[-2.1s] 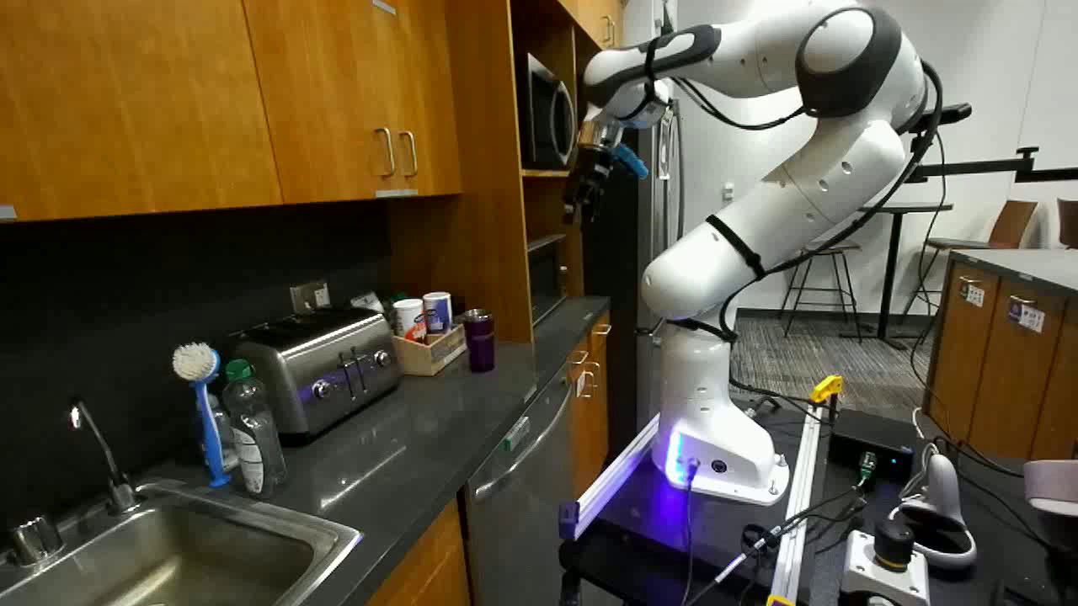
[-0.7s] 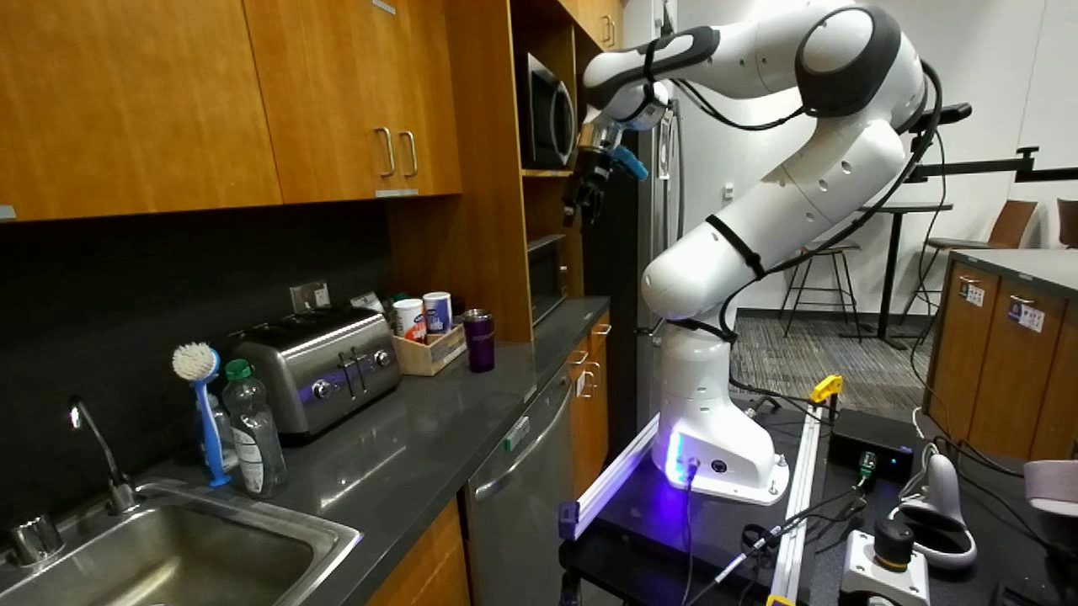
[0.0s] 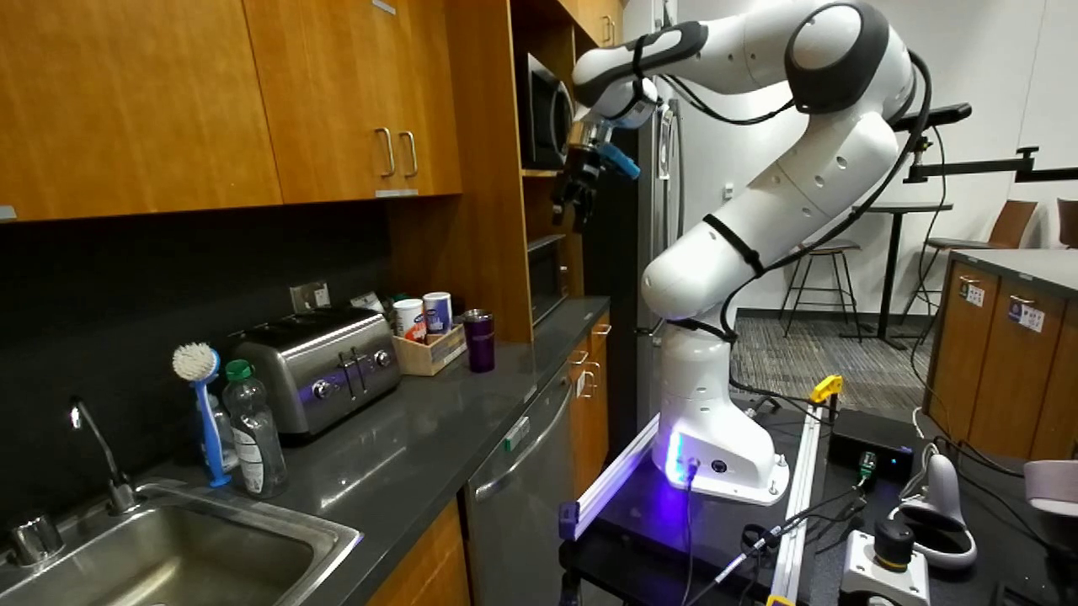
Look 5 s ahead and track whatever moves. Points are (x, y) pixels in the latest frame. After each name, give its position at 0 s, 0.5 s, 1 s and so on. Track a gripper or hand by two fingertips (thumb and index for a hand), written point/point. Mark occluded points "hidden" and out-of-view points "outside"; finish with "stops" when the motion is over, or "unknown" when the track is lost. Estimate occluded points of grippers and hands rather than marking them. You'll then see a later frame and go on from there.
gripper: (575, 234)/(556, 226) (577, 243)/(552, 242) (575, 251)/(550, 255) (567, 249)/(551, 252) (575, 246)/(559, 246) (559, 228)/(535, 231) (549, 232)/(521, 238) (557, 251)/(529, 252) (536, 261)/(513, 262) (525, 260)/(505, 264) (523, 268)/(503, 274)

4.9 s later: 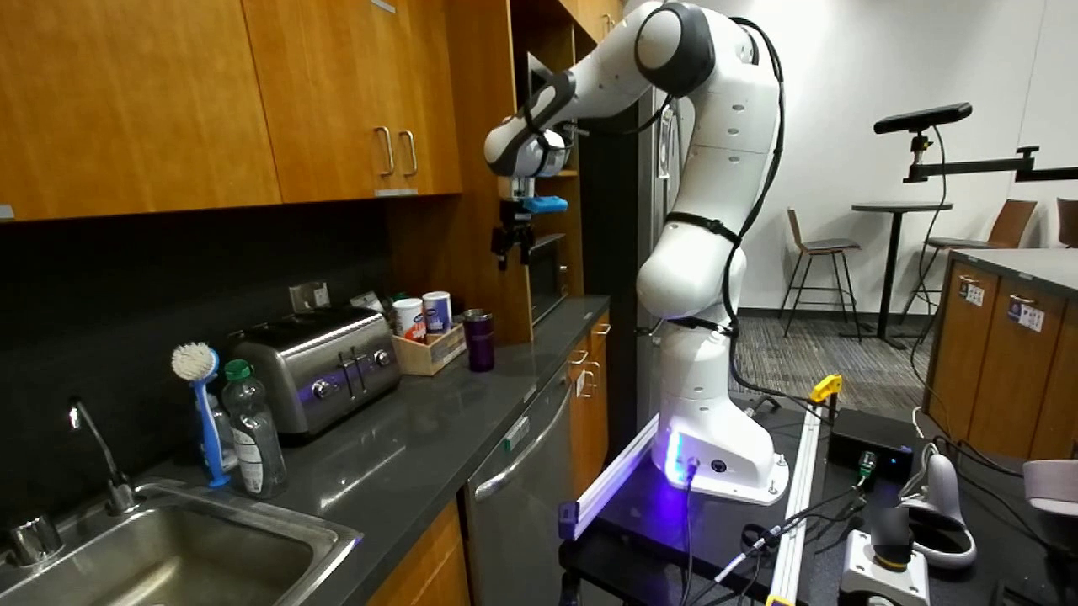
gripper: (524, 265)/(504, 271) (522, 281)/(500, 287) (524, 281)/(501, 286) (516, 288)/(492, 293) (511, 302)/(483, 305) (496, 301)/(465, 297) (494, 299)/(464, 295) (495, 303)/(465, 299) (495, 306)/(464, 303) stops

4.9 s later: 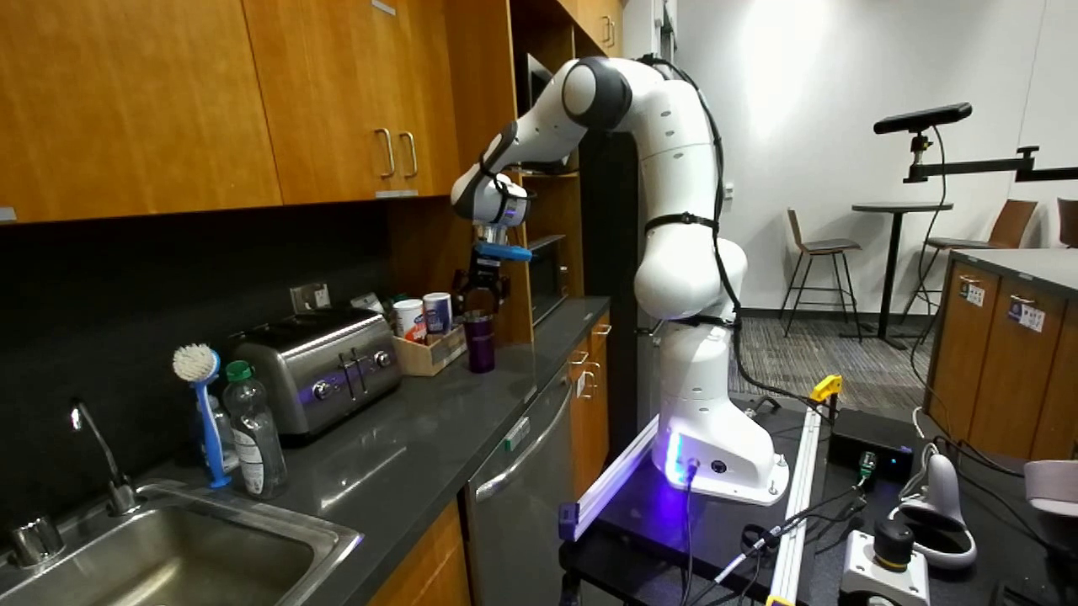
gripper: (494, 312)/(464, 310) (491, 312)/(461, 310) (485, 309)/(456, 307) (484, 309)/(455, 309) (486, 313)/(458, 313) (490, 312)/(462, 316) (490, 312)/(462, 317) (489, 313)/(461, 318) (482, 318)/(456, 326) (479, 320)/(455, 331) (483, 330)/(462, 342)

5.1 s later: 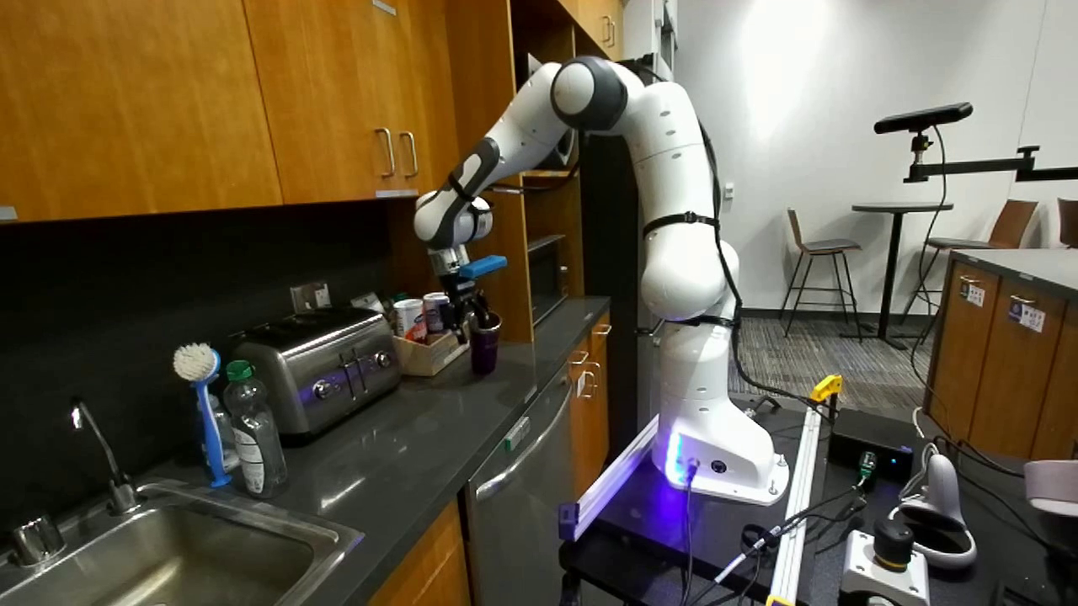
purple tumbler: (483, 343) (488, 362) (478, 365) (475, 366) (471, 368) (469, 368) (475, 367) (476, 367) (474, 368) stops

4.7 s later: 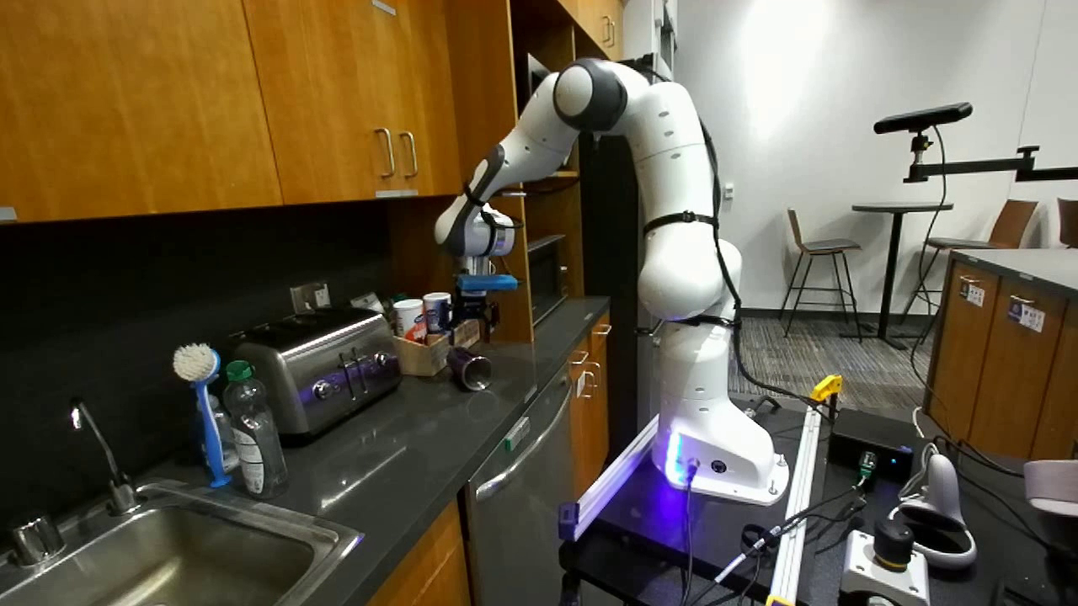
hand on the left: outside outside outside outside outside outside outside outside outside (1075, 234)/(1071, 237) (1012, 227)/(1008, 232)
gripper: (486, 341)/(454, 344) (483, 343)/(451, 348) (474, 349)/(442, 355) (472, 360)/(440, 366) stops

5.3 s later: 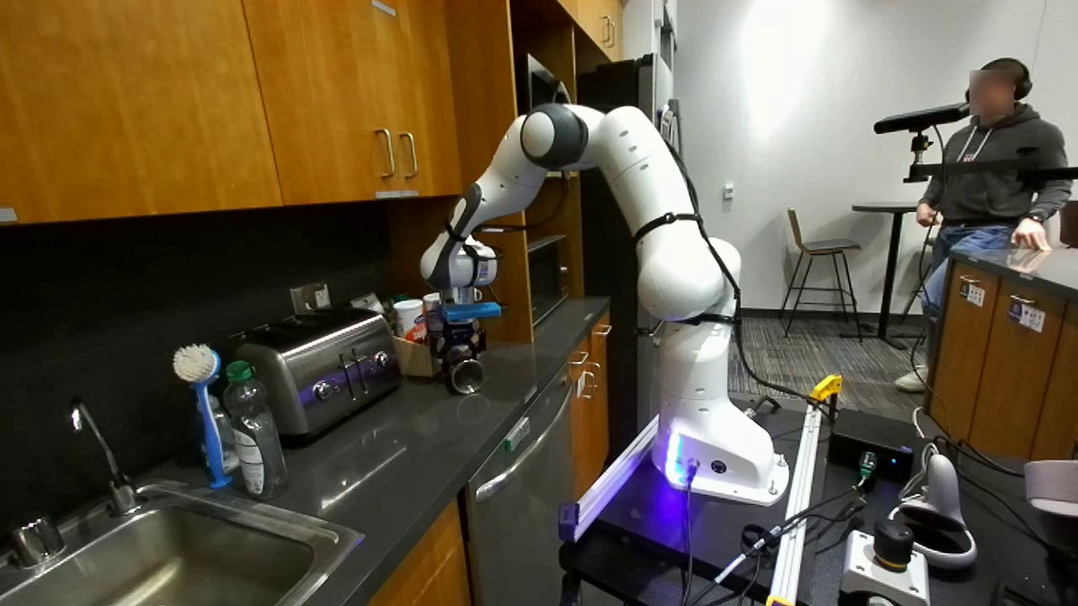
purple tumbler: (463, 370) (464, 370) (471, 369) (475, 369) (475, 369) (473, 372) (480, 369) stops
hand on the left: (933, 219)/(928, 226) (861, 239)/(855, 245) (817, 268)/(810, 272) (815, 278)/(807, 283) (854, 278)/(844, 281) (876, 270)/(868, 272) (885, 265)/(877, 268) (892, 266)/(883, 268) (896, 265)/(888, 268) (903, 264)/(894, 267) (908, 263)/(899, 266)
hand on the right: (1014, 244)/(1033, 251) (989, 251)/(1010, 259) (977, 258)/(999, 264) (968, 282)/(977, 294) (997, 316)/(992, 338) (964, 315)/(978, 338) stops
gripper: (473, 366)/(446, 370) (473, 366)/(446, 370) (484, 363)/(452, 368) (486, 362)/(455, 367) (486, 364)/(457, 369) (487, 369)/(459, 376) (495, 363)/(464, 371) stops

